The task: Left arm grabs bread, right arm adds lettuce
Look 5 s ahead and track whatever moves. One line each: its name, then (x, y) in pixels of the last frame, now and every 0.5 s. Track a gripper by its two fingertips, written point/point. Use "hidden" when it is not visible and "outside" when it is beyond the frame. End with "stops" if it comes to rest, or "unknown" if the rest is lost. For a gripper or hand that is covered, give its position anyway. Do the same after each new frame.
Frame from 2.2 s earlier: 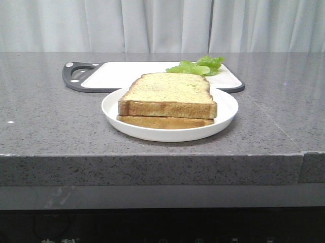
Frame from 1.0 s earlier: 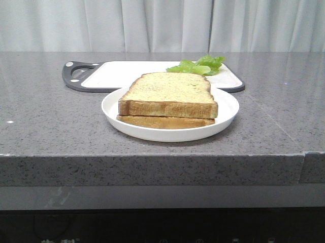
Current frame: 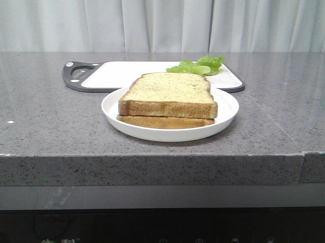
thick slice of bread: (169, 95) (169, 95) (169, 95) (169, 95) (168, 93) (166, 91) (164, 88) (65, 41) (33, 41) (34, 34) (34, 32)
robot's left gripper: outside outside outside (86, 23)/(108, 12) (132, 75)/(156, 67) (146, 80)/(155, 77) (142, 52)/(143, 51) outside outside outside outside
robot's right gripper: outside outside outside outside outside outside outside outside (301, 39)/outside (231, 34)/(246, 45) (209, 54)/(221, 65)

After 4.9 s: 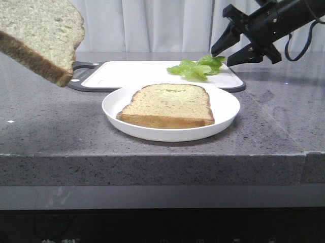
thick slice of bread: (34, 33) (35, 28) (35, 27) (35, 27) (35, 27) (35, 27) (35, 27) (41, 28) (80, 33) (167, 52) (175, 72)
green lettuce leaf: (197, 68) (189, 66) (195, 34) (188, 20) (177, 36) (171, 62) (171, 85) (173, 89) (172, 91) (170, 93) (171, 96)
robot's left gripper: outside outside outside outside outside outside outside outside outside (141, 12)/(142, 10) (147, 56)/(156, 41)
robot's right gripper: (215, 51)/(227, 62) (201, 57)/(205, 61) (202, 18)/(203, 20) outside (190, 2)/(191, 4) (180, 39)/(181, 41) (180, 56)/(190, 79) (212, 47)/(231, 65) outside outside outside

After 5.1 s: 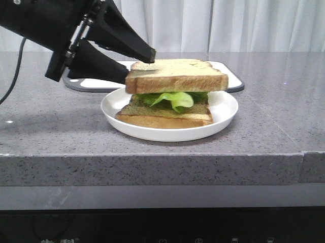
robot's left gripper: (143, 58)/(155, 37) (39, 19)/(59, 1) outside stops

